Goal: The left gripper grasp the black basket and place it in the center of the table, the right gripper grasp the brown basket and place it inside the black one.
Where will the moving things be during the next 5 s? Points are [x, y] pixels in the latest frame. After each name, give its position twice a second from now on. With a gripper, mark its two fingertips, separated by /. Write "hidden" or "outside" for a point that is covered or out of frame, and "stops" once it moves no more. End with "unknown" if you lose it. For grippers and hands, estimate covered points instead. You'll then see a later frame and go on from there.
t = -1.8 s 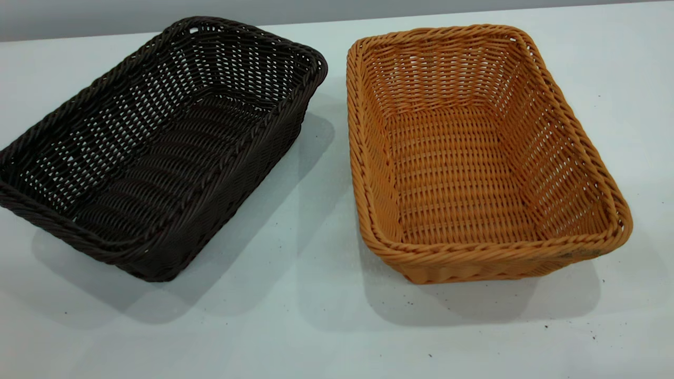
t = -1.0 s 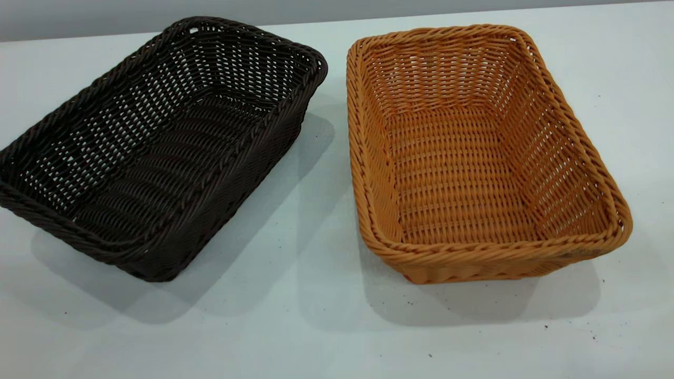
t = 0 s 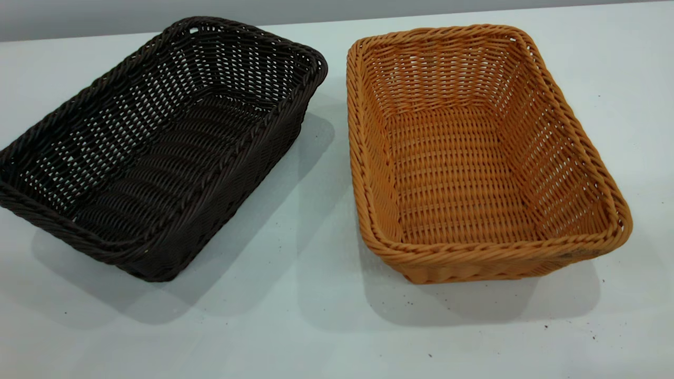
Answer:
right gripper: outside outside outside outside outside outside outside [575, 23]/[662, 107] [483, 163]/[578, 234] [474, 204]/[562, 268] [468, 228]/[549, 286]

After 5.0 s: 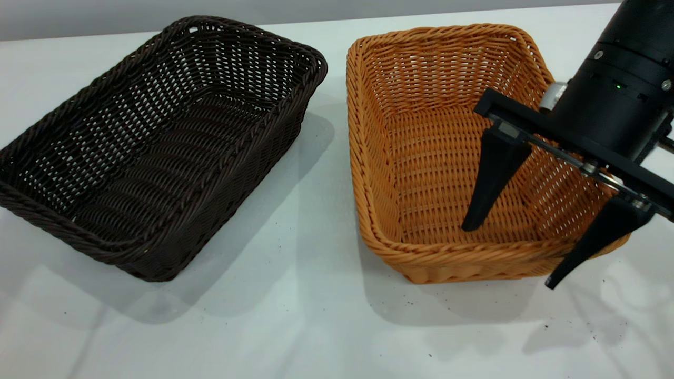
black wicker basket: [165, 147] [165, 148] [149, 152] [105, 170] [61, 203] stops
brown wicker basket: [474, 157] [457, 139] [440, 130] [405, 121] [384, 107] [411, 54] [447, 20] [469, 0] stops
left gripper: outside outside outside outside outside outside outside [144, 100]/[101, 64] [160, 152]/[116, 111] [164, 182]/[120, 141] [168, 213]/[124, 171]
right gripper: [468, 228]/[549, 286] [462, 212]/[537, 264] [468, 201]/[526, 244] [486, 173]/[509, 206] [506, 128]/[523, 136] [530, 53]/[552, 54] outside outside outside outside outside

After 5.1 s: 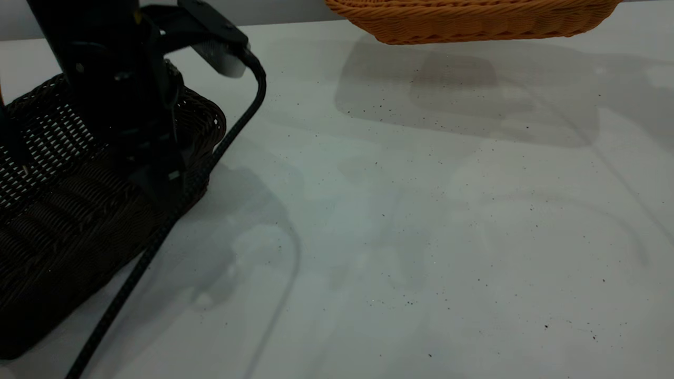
black wicker basket: [61, 203] [72, 199] [128, 179] [182, 178] [235, 182] [286, 185] stops
brown wicker basket: [472, 0] [473, 0] [474, 0] [477, 0] [482, 0] [487, 0] [487, 0] [489, 0] [489, 0] [489, 0] [478, 0]
left gripper: [168, 219]/[126, 179] [166, 223]/[144, 196] [187, 234]/[178, 208] [235, 246]/[229, 220] [290, 258]/[286, 232] [343, 270]/[340, 244] [342, 270]/[339, 244] [340, 285]/[336, 233] [338, 272]/[333, 200] [326, 226]/[318, 150] outside

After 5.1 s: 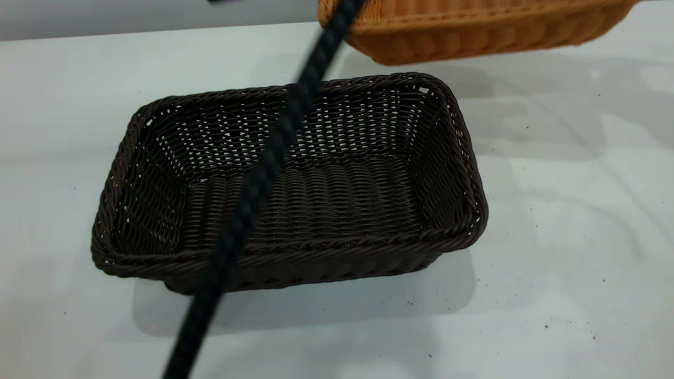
brown wicker basket: [475, 0] [461, 0] [378, 0] [266, 0] [273, 61] [279, 113] [265, 115] [259, 119] [270, 128] [284, 142] [284, 144]
right gripper: outside outside outside outside outside [431, 30]/[456, 25] [417, 49]/[443, 42] [414, 65]/[440, 57] [410, 66]/[450, 62] [400, 65]/[464, 68] [416, 5]/[480, 16]

